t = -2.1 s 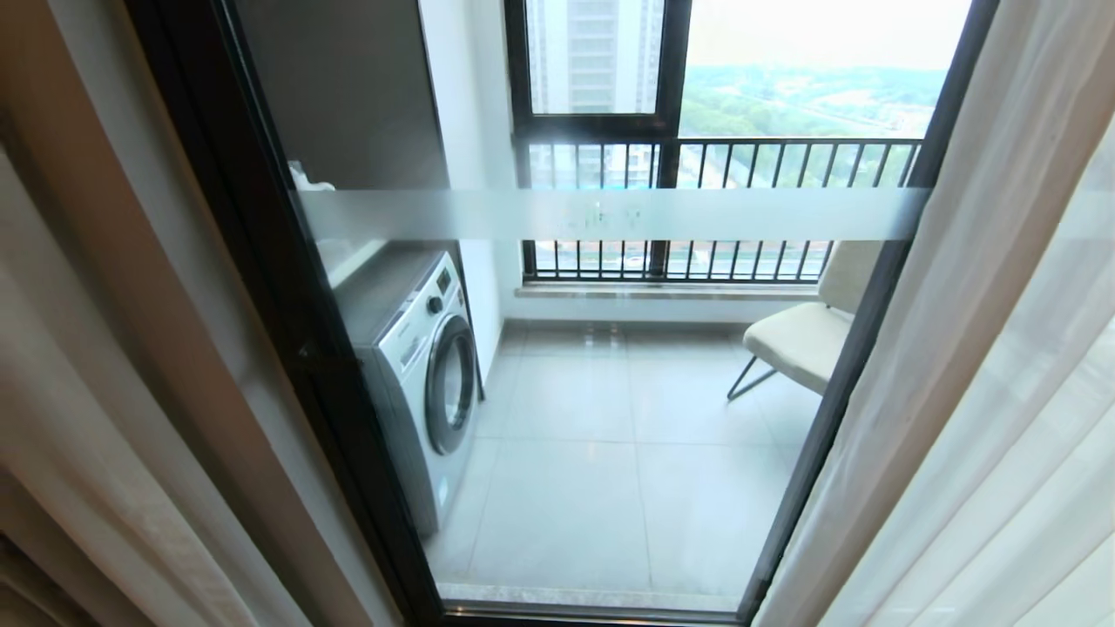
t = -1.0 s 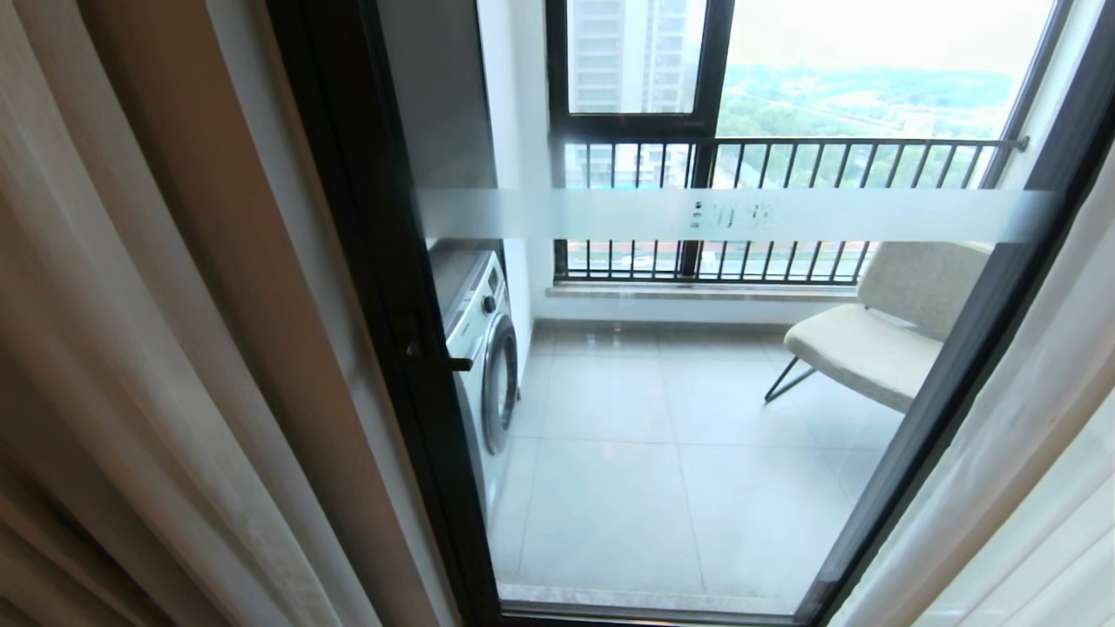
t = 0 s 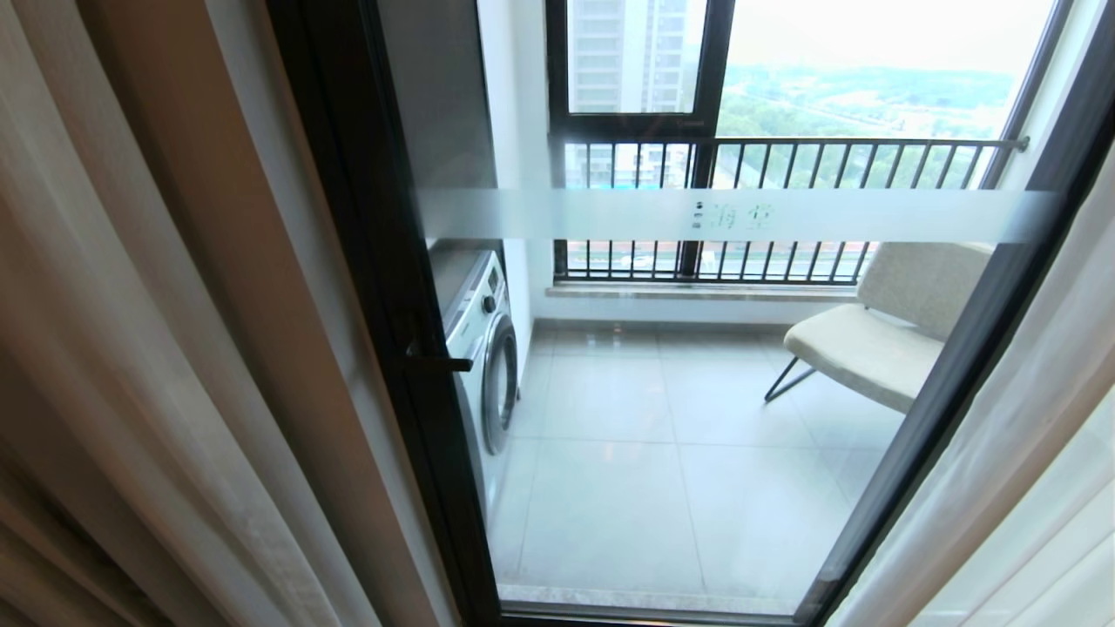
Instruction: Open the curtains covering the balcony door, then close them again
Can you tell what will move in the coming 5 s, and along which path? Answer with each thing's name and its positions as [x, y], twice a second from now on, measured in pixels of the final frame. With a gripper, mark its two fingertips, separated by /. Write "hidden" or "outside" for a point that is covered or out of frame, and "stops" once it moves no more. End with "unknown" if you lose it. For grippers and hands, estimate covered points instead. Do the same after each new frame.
left gripper: outside outside outside outside outside outside outside [75, 141]/[9, 153] [80, 138]/[15, 150] [91, 131]/[28, 143] [98, 126]/[42, 137]

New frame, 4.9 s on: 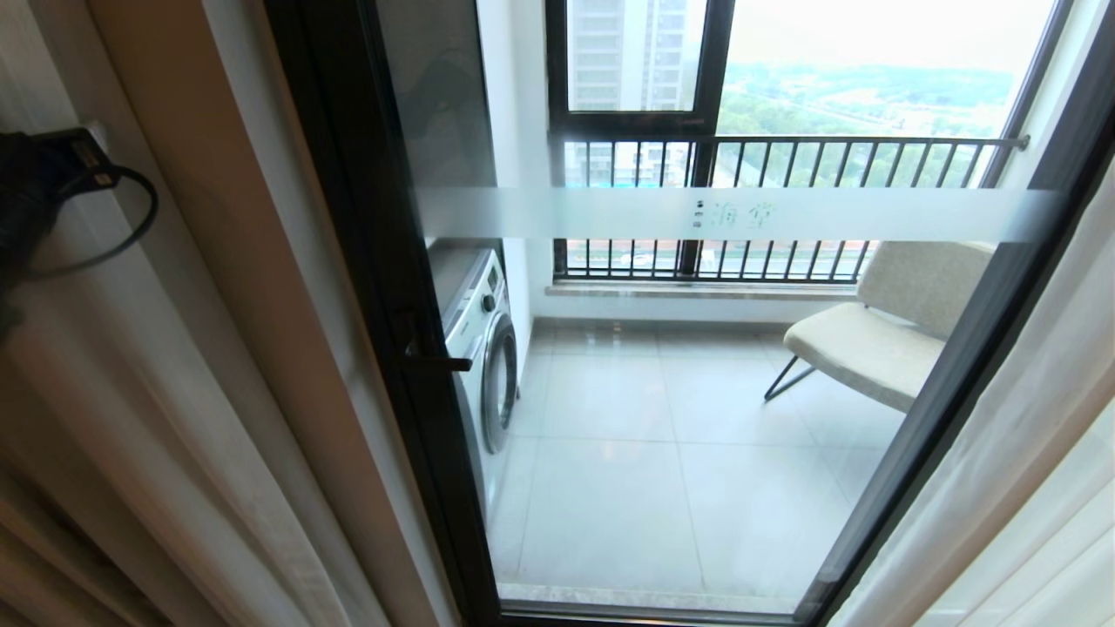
sheer white curtain: [139, 366] [135, 372] [131, 380] [127, 387] [129, 388] [144, 379] [162, 369] [165, 372] [155, 367] [148, 362] [147, 361]
left gripper: [99, 125]/[38, 138] [83, 120]/[51, 126] [53, 93]/[38, 97] [22, 67]/[14, 71] [13, 52]/[5, 55] [56, 31]/[47, 35] [110, 23]/[101, 26] [118, 47]/[109, 51] [131, 58]/[122, 60] [139, 64]/[131, 66] [140, 64]/[132, 66]

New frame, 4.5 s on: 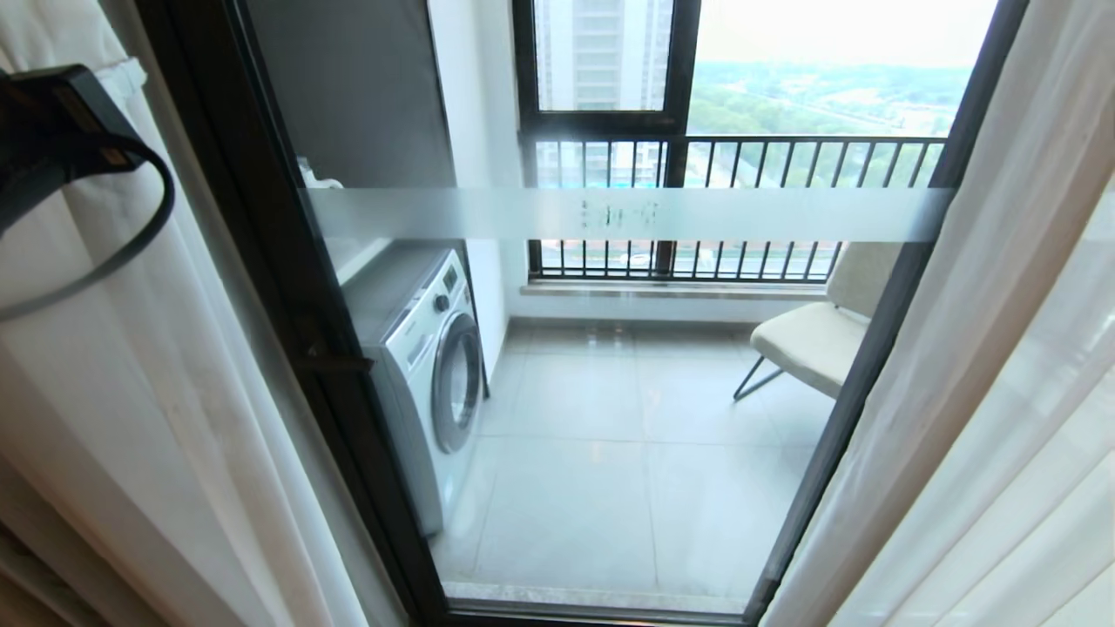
sheer white curtain: [148, 362] [147, 361] [146, 359] [146, 359] [148, 359] [150, 359] [152, 361] [151, 365] [153, 361] [173, 346] [247, 319]
left gripper: [139, 64]/[131, 66] [140, 64]/[131, 66] [141, 64]/[132, 66] [147, 71]/[138, 73] [152, 78]/[144, 80] [157, 84]/[148, 85] [159, 80]/[150, 82] [129, 51]/[120, 54] outside outside outside

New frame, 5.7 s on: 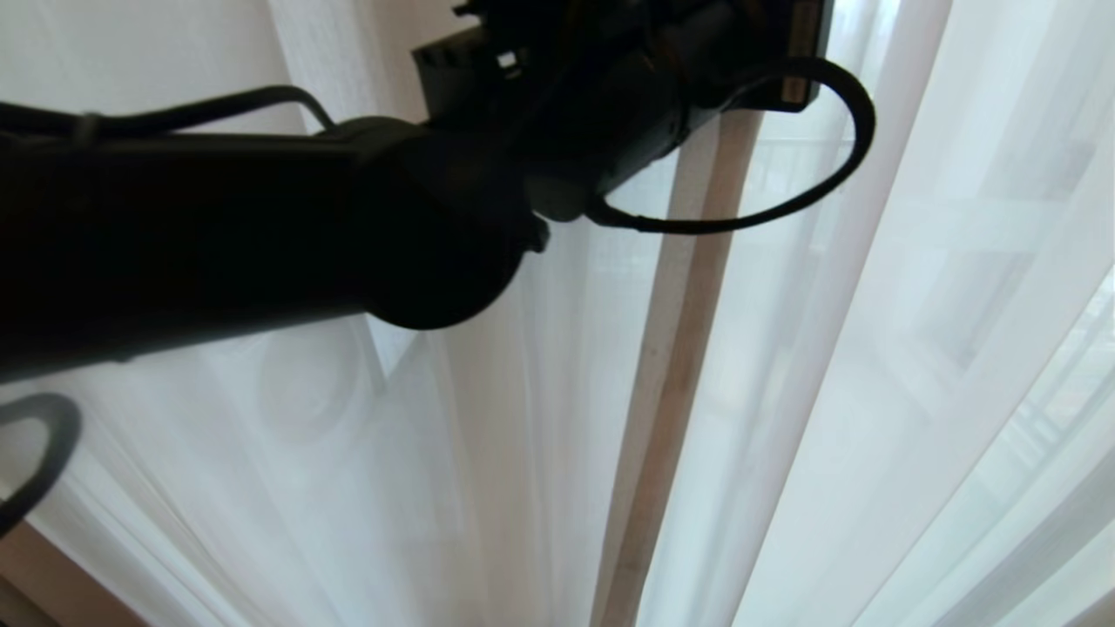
sheer white curtain: [357, 310] [384, 310] [375, 310] [321, 310] [275, 313] [243, 313] [234, 313] [226, 316] stops
left gripper: [767, 14]/[756, 16] [791, 68]/[780, 69] [740, 49]/[730, 49] outside [460, 42]/[449, 42] [437, 74]/[427, 74] [444, 76]/[401, 76] [447, 80]/[373, 79] [422, 99]/[333, 94] [364, 118]/[243, 108] [273, 129]/[156, 120]

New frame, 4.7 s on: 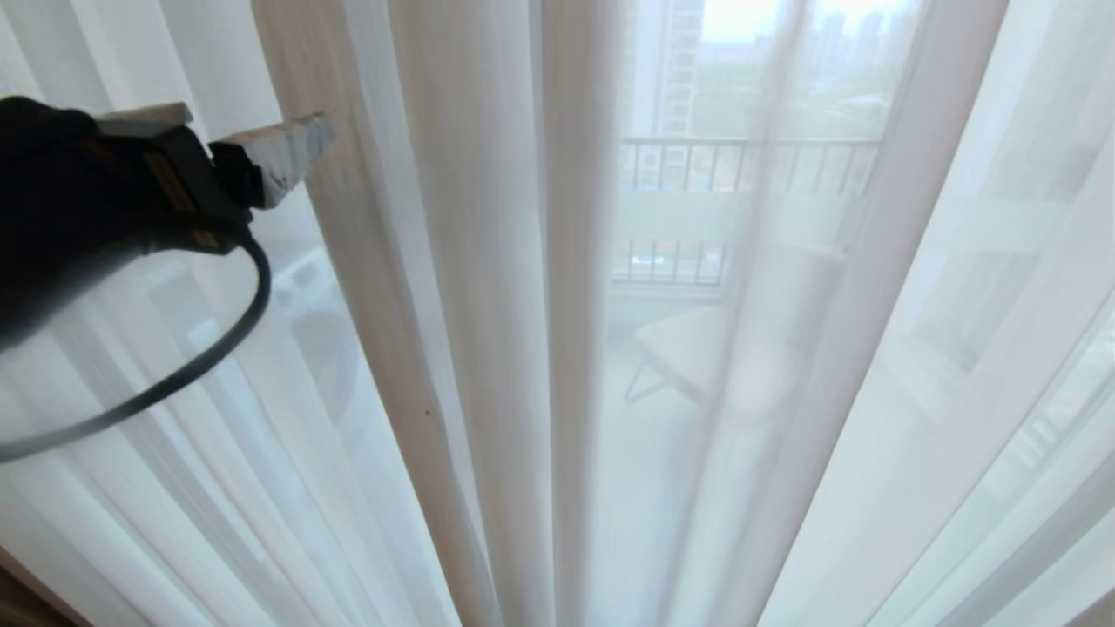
sheer white curtain: [220, 320] [223, 320] [221, 320] [218, 320] [219, 320] [220, 320] [220, 320] [220, 320] [220, 320] [229, 318] [257, 312]
left gripper: [331, 125]/[188, 113] [222, 136]/[124, 130] [124, 198]/[12, 218] [98, 361]/[0, 390] [82, 523]/[0, 544] [73, 610]/[0, 625] outside outside outside outside outside

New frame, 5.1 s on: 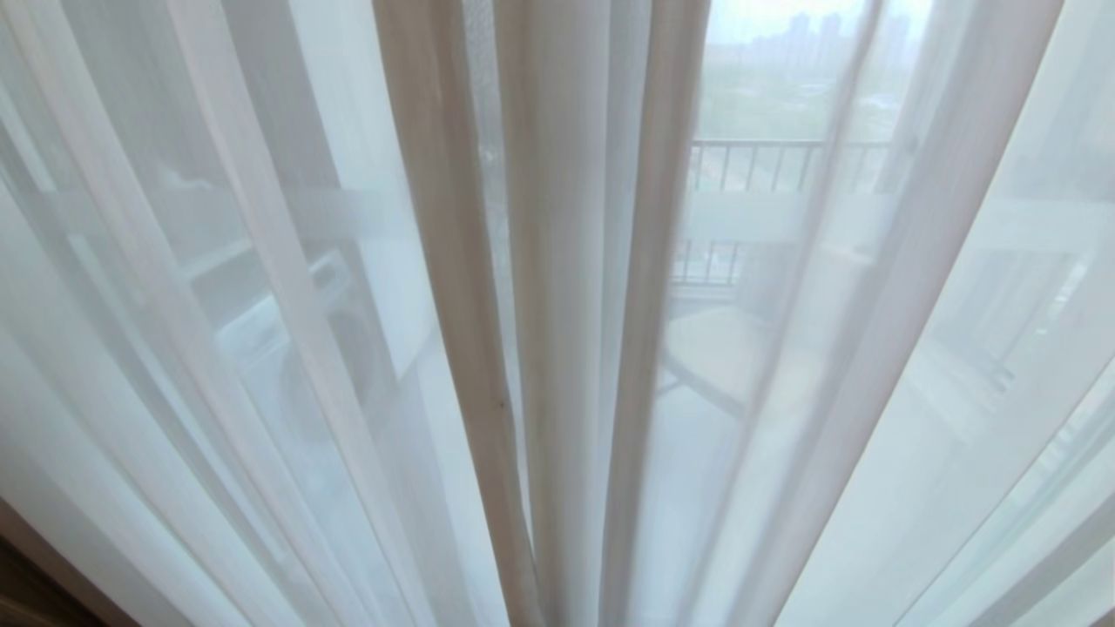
sheer white curtain: [265, 310] [326, 302] [396, 296] [460, 293] [521, 293] [582, 293] [642, 293] [691, 293] [703, 293] stops

